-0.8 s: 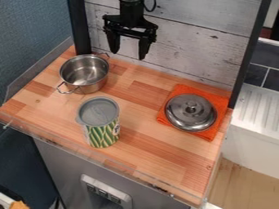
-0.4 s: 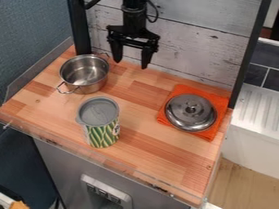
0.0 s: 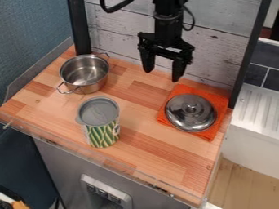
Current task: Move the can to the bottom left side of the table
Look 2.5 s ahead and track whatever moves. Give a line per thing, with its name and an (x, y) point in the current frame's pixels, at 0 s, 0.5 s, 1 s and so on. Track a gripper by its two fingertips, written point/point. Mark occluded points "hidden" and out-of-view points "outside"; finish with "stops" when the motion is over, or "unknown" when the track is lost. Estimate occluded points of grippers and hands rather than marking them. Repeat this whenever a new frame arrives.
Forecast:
green patterned can: (99, 122) (99, 122) (99, 122) (82, 116) (68, 113) (58, 111)
black robot gripper: (148, 72)/(175, 82) (150, 109)/(178, 123) (135, 134)/(164, 149) (103, 123)/(131, 135) (92, 117)/(120, 129) (87, 113)/(115, 125)

